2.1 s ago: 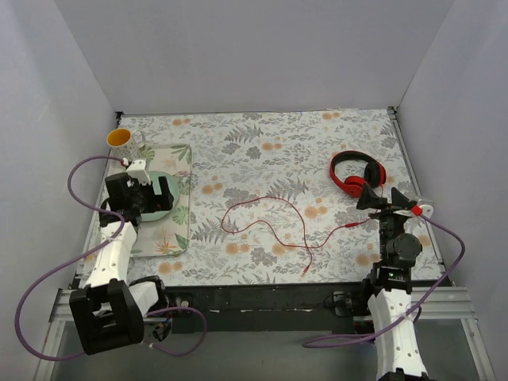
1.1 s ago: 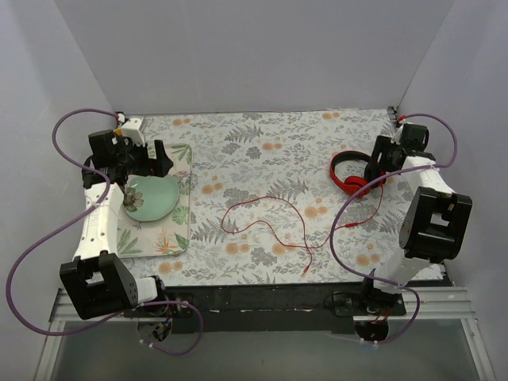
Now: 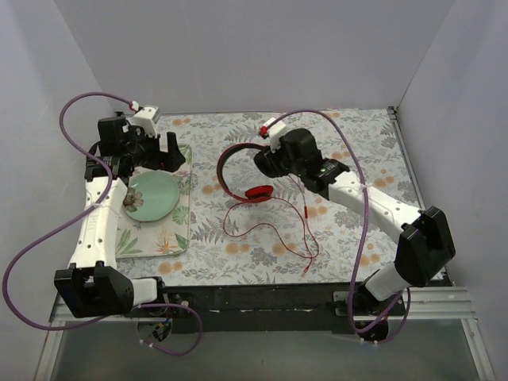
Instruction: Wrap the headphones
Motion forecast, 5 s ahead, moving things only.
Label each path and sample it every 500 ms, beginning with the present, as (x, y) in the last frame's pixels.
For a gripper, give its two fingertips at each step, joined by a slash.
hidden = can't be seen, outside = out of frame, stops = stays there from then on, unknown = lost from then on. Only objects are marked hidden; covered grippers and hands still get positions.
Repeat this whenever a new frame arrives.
red headphones: (247, 172) (208, 177) (205, 179) (207, 167) (210, 134) (208, 104) (205, 102) (205, 103) (205, 119) (214, 155) (233, 177)
thin red headphone cable: (275, 222) (270, 221) (269, 220) (268, 217) (267, 207) (268, 194) (268, 190) (268, 190) (269, 194) (274, 199) (279, 188)
robot's left gripper: (161, 154)/(185, 159) (178, 163)/(196, 168) (176, 166)/(190, 170) (184, 170)/(187, 170) (182, 124)/(185, 125) (178, 97)/(181, 97) (175, 97)/(178, 97) (176, 97)/(179, 97) (168, 115)/(171, 115) (191, 140)/(194, 142) (208, 145)/(210, 148)
robot's right gripper: (270, 161)/(277, 155) (228, 165)/(234, 158) (226, 166)/(232, 159) (223, 166)/(234, 153) (252, 159)/(272, 136) (262, 182)/(279, 166) (269, 195)/(278, 187) (276, 180)/(285, 174) (279, 166)/(279, 166) (274, 130)/(274, 130) (287, 101)/(287, 101)

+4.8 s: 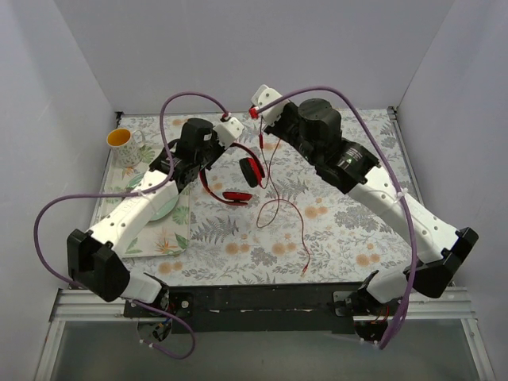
red headphones: (233, 175) (237, 182) (254, 197) (256, 197) (259, 194) (271, 188) (276, 161) (266, 110) (238, 87) (221, 91) (211, 119)
thin red headphone cable: (277, 192) (281, 180) (278, 175) (276, 175) (276, 172) (279, 171) (275, 190) (285, 196) (282, 196) (271, 210) (270, 228)
robot's left gripper: (209, 147)/(212, 149) (218, 154)/(220, 156) (236, 166)/(237, 169) (240, 166)/(242, 169) (240, 167)/(242, 169) (253, 159)/(254, 161) (255, 126)/(257, 129) (237, 79)/(240, 81) (188, 67)/(191, 67) (179, 78)/(181, 77) (177, 116)/(180, 116)
robot's right gripper: (277, 108)/(277, 108) (287, 86)/(287, 86) (277, 89)/(277, 89) (268, 95)/(268, 95) (269, 89)/(269, 89) (274, 96)/(274, 96) (253, 134)/(258, 127) (249, 168)/(254, 162) (243, 191)/(243, 191) (218, 199)/(218, 199) (230, 202)/(230, 202)

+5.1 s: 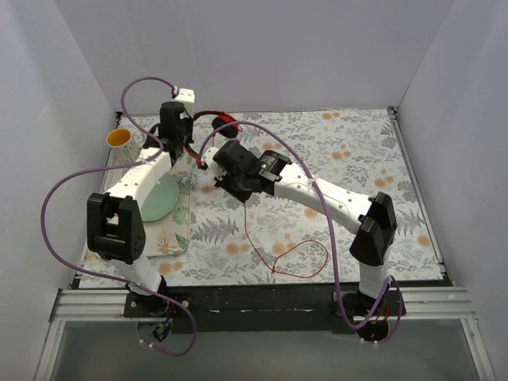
red headphones: (213, 140) (238, 159) (251, 167) (259, 169) (259, 165) (262, 163) (262, 142) (261, 101) (257, 81) (212, 63) (221, 103)
thin red headphone cable: (275, 235) (282, 232) (288, 221) (295, 214) (294, 209) (292, 202) (283, 178) (273, 147) (268, 133) (228, 132) (240, 146)
robot's left gripper: (184, 130)/(187, 130) (210, 140)/(212, 142) (230, 148)/(232, 150) (237, 149)/(239, 151) (236, 144)/(239, 147) (241, 141)/(243, 143) (237, 114)/(240, 115) (227, 80)/(230, 81) (216, 63)/(220, 63) (173, 60)/(176, 59) (163, 93)/(166, 94)
robot's right gripper: (237, 193)/(237, 193) (268, 160)/(268, 160) (282, 148)/(282, 148) (277, 148)/(277, 148) (286, 140)/(286, 140) (265, 140)/(268, 135) (256, 160)/(260, 154) (261, 178)/(267, 174) (264, 188)/(264, 188) (232, 213)/(232, 213) (246, 216)/(246, 216)

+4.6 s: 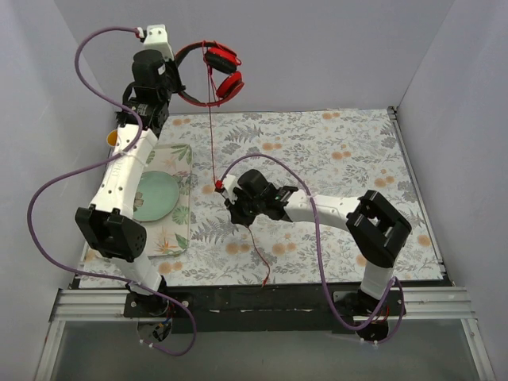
red headphones: (210, 73) (225, 114) (240, 155) (255, 171) (266, 158) (263, 136) (247, 110) (232, 90) (231, 149) (243, 174) (248, 184)
thin red headphone cable: (224, 141) (246, 147) (268, 153) (279, 157) (279, 154) (270, 141) (253, 120) (237, 105) (235, 153) (246, 177) (252, 187)
robot's left gripper: (172, 71)/(175, 70) (163, 95)/(166, 95) (203, 127)/(206, 129) (234, 150)/(237, 152) (249, 136)/(251, 138) (249, 109)/(251, 112) (246, 97)/(249, 99) (197, 83)/(200, 83) (201, 135)/(204, 136) (228, 168)/(230, 170) (232, 169)/(234, 171)
robot's right gripper: (232, 221)/(232, 221) (252, 198)/(252, 198) (283, 132)/(283, 132) (298, 117)/(298, 117) (278, 145)/(279, 144) (264, 162)/(266, 160) (264, 164)/(264, 164) (243, 180)/(243, 180) (245, 198)/(245, 198) (262, 185)/(262, 185) (272, 172)/(272, 172)

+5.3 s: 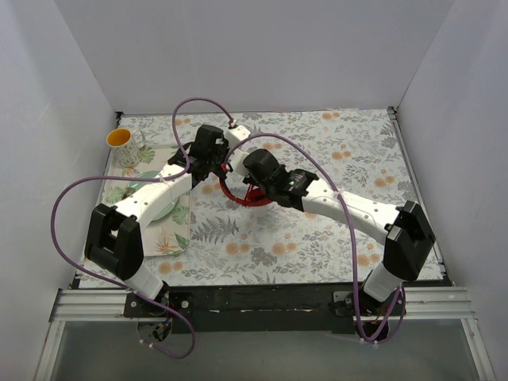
red headphones: (248, 181) (253, 201) (253, 202) (255, 200) (256, 196) (261, 166) (262, 134) (263, 122) stops
thin red headphone cable: (251, 185) (255, 201) (257, 200) (258, 197) (259, 199) (261, 171) (265, 135) (265, 126) stops
robot's left gripper: (230, 166)/(232, 167) (237, 178)/(239, 180) (237, 181)/(239, 183) (238, 176)/(240, 178) (238, 180)/(240, 181) (241, 146)/(243, 147) (234, 111)/(237, 113) (234, 102)/(237, 103) stops
robot's right gripper: (269, 168)/(269, 168) (271, 174)/(274, 169) (286, 190)/(289, 185) (289, 190)/(293, 184) (295, 183)/(305, 173) (296, 180)/(310, 169) (277, 178)/(295, 166) (264, 176)/(279, 167) (262, 170)/(277, 161) (262, 158)/(276, 153) (262, 155)/(272, 152)

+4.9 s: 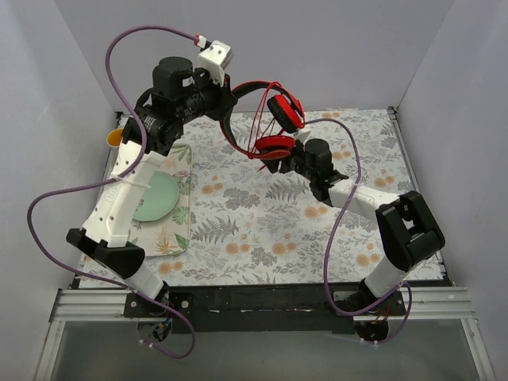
red headphones: (263, 119) (263, 112) (243, 90) (239, 155) (252, 200) (255, 207) (256, 199) stops
thin red headphone cable: (265, 123) (266, 117) (246, 104) (243, 160) (254, 199) (259, 203) (256, 195) stops
robot's left gripper: (235, 98)/(238, 100) (231, 92)/(234, 93) (207, 80)/(210, 80) (209, 137)/(212, 138) (237, 179)/(239, 181) (236, 186)/(242, 193) (234, 179)/(246, 188) (224, 168)/(239, 175) (236, 168)/(247, 180) (238, 177)/(245, 184) (246, 179)/(250, 184)
robot's right gripper: (262, 157)/(273, 153) (264, 155)/(264, 155) (240, 181)/(240, 181) (246, 202)/(246, 202) (260, 196)/(260, 196) (263, 199)/(263, 199) (257, 188)/(257, 188) (261, 197)/(261, 197) (263, 197)/(263, 197) (259, 200)/(265, 194) (264, 200)/(271, 193)

